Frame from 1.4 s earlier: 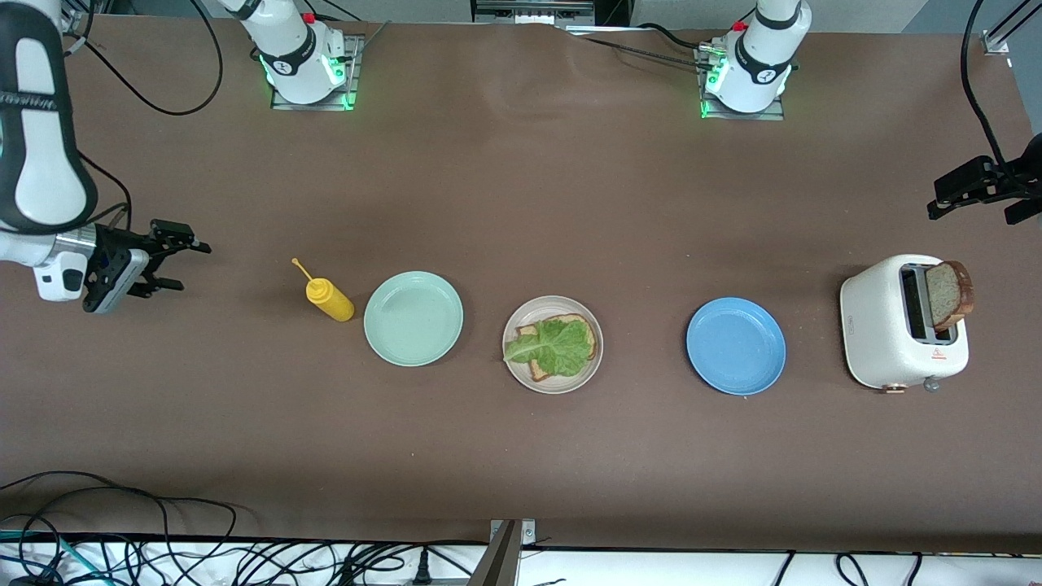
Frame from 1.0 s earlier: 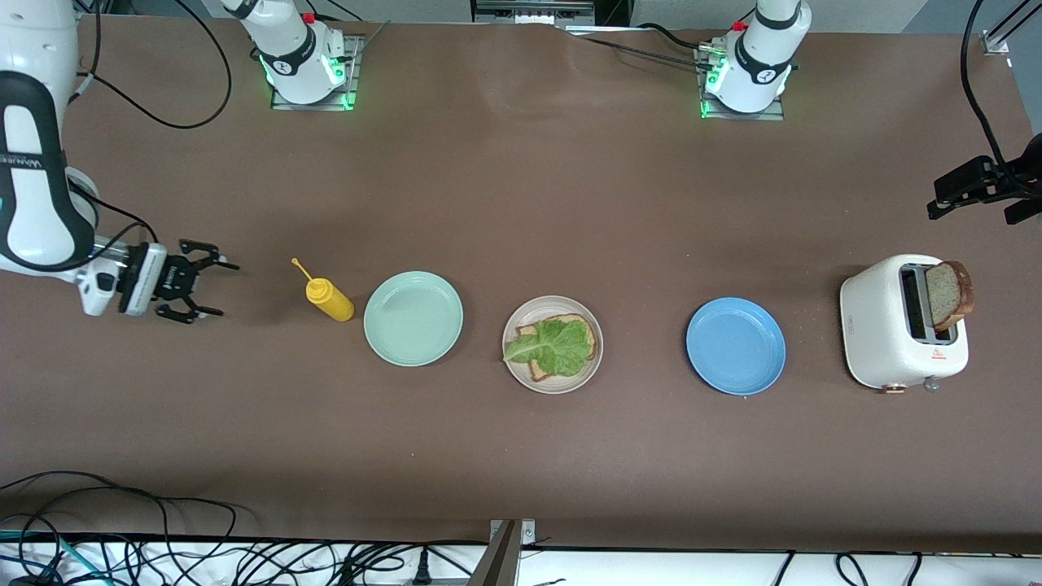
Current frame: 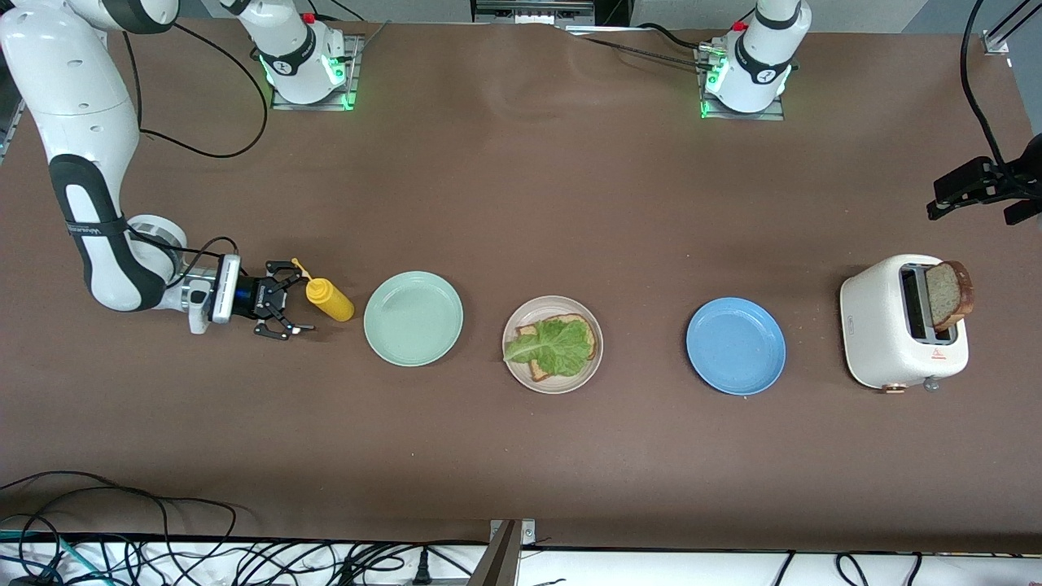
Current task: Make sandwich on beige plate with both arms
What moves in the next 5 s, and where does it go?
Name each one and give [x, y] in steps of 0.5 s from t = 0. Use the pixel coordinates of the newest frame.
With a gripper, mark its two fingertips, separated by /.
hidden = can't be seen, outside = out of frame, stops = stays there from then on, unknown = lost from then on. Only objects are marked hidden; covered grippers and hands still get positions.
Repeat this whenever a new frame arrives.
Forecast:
yellow mustard bottle: [327, 296] [324, 298] [320, 300] [316, 303] [344, 313] [374, 325] [405, 337] [435, 354] [443, 351] [406, 335] [382, 328]
robot's right gripper: [315, 325]/[322, 283] [329, 324]/[334, 284] [343, 311]/[344, 298] [327, 307]/[327, 301] [331, 301]/[332, 300] [373, 302]/[373, 300] [424, 331]/[424, 330] [438, 361]/[438, 360] [450, 362]/[450, 360] [424, 344]/[425, 342] [374, 326]/[375, 324]

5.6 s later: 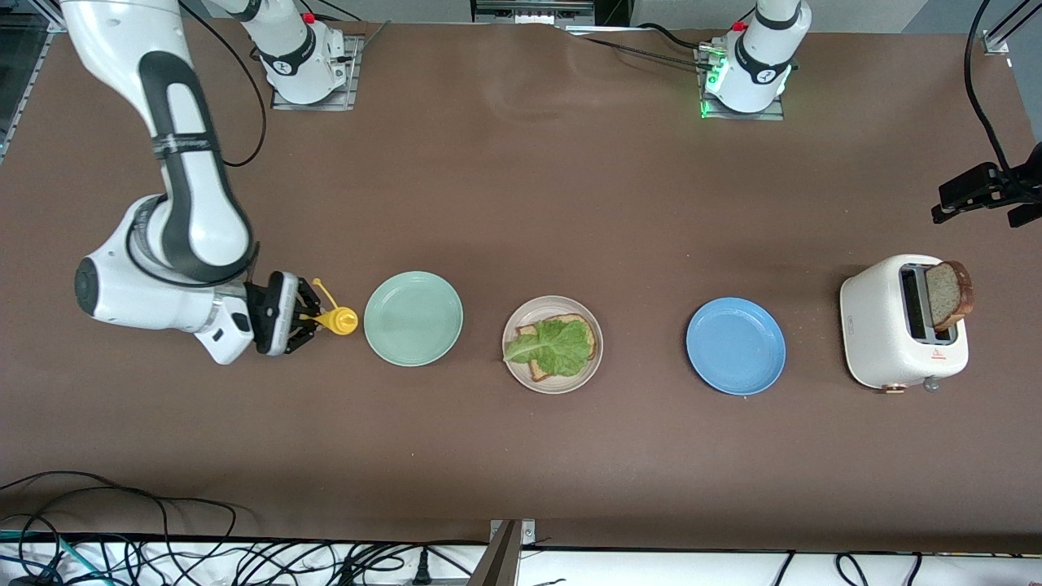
yellow mustard bottle: [337, 319] [320, 296] [330, 284] stops
robot's left gripper: [937, 216]/[1007, 219] [936, 216]/[1007, 219] [936, 216]/[1007, 219] [936, 217]/[1006, 220] [936, 217]/[1006, 220] [937, 219]/[1007, 222] [953, 253]/[1020, 260] [957, 291]/[1016, 298] [946, 304]/[1001, 312] [934, 298]/[977, 307] [956, 300]/[964, 302]
robot's right gripper: [331, 322]/[332, 320] [323, 301]/[323, 299] [341, 287]/[341, 285] [342, 291]/[342, 282] [332, 311]/[333, 271] [288, 316]/[288, 273] [226, 299]/[234, 255] [169, 271]/[204, 240] [138, 231]/[192, 226] [51, 181]/[115, 181] [62, 194]/[125, 195]

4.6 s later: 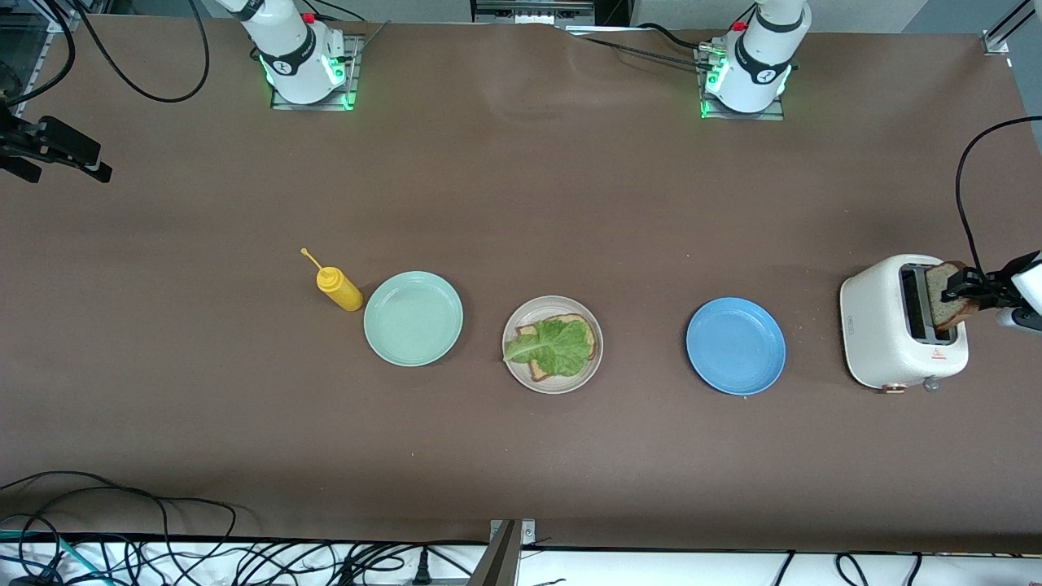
slice of bread: [949, 295] [950, 294] [950, 293] [920, 297] [817, 309] [714, 322] [642, 320] [574, 318] [568, 331] [561, 344] [557, 350]
robot's left gripper: [943, 297]/[976, 305] [951, 300]/[958, 302] [967, 292]/[972, 293] [951, 299]/[954, 299] [851, 315]/[853, 314] [738, 320]/[739, 320] [640, 316]/[641, 315] [592, 313]/[593, 312] [579, 331]/[580, 330] [576, 340]/[577, 339] [567, 340]/[569, 339]
robot's right gripper: [41, 177]/[106, 177] [63, 197]/[127, 198] [7, 192]/[74, 198] [17, 195]/[86, 200] [16, 195]/[86, 200] [19, 193]/[88, 197] [20, 179]/[88, 185] [16, 179]/[85, 185] [12, 187]/[82, 192] [24, 189]/[93, 193] [32, 188]/[101, 191]

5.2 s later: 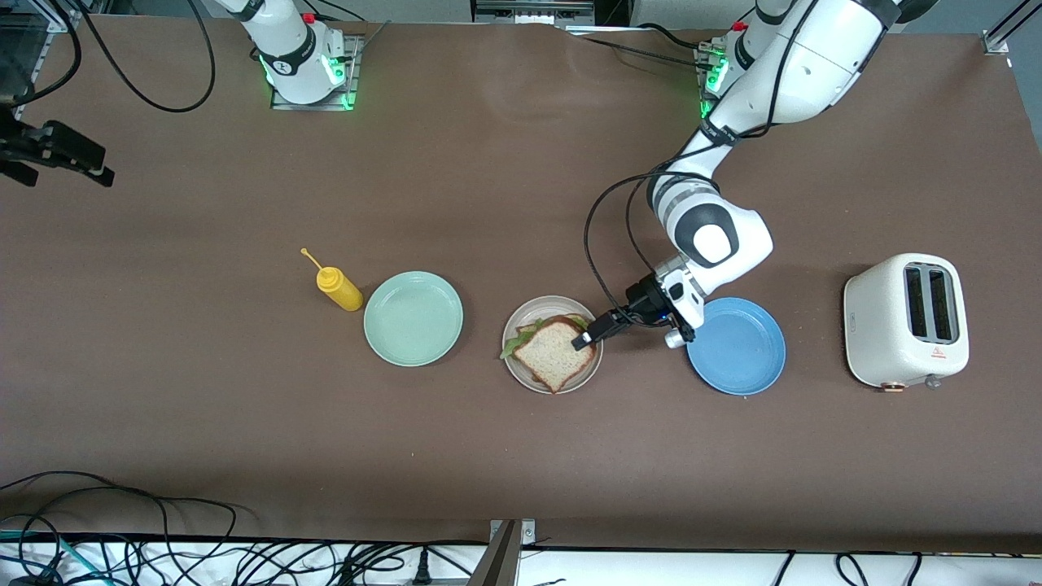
robot's left gripper: [574, 346]/[581, 345] [617, 362]/[635, 362] [643, 371]/[667, 371] [698, 368]/[725, 367] [737, 353]/[768, 353] [781, 342]/[820, 347] [845, 338]/[892, 353] [905, 331]/[954, 350] [887, 333]/[935, 346] [887, 328]/[939, 334] [854, 310]/[907, 307]
robot's right gripper: [38, 179]/[109, 180] [39, 170]/[110, 170] [67, 195]/[132, 195] [52, 198]/[120, 199] [55, 195]/[123, 195] [54, 188]/[121, 189] [59, 181]/[126, 182] stops

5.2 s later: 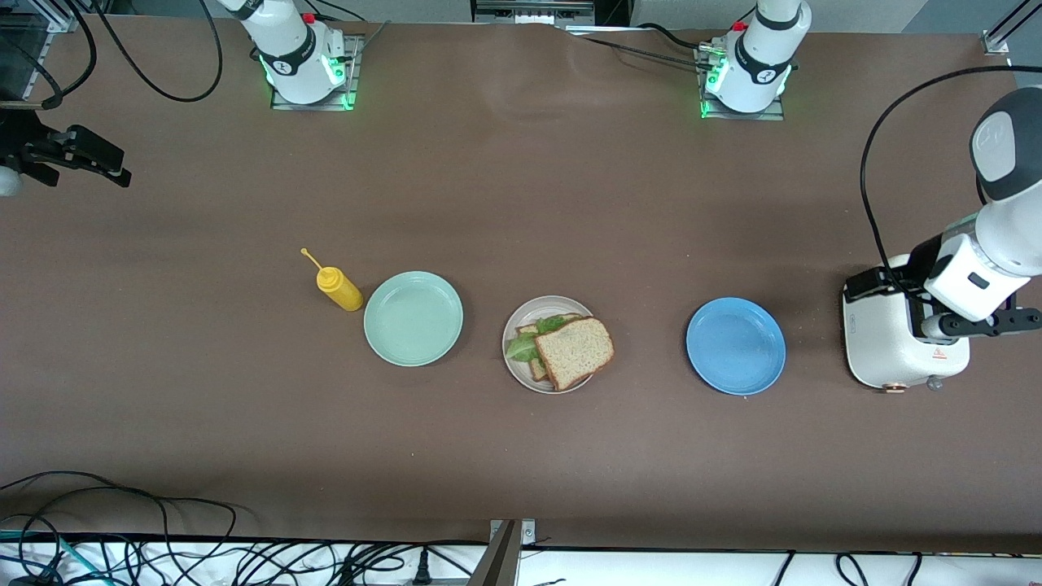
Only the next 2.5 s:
robot's left gripper: [848, 295]/[902, 291] [853, 257]/[910, 253] [866, 201]/[929, 198] [890, 182]/[958, 183] stops

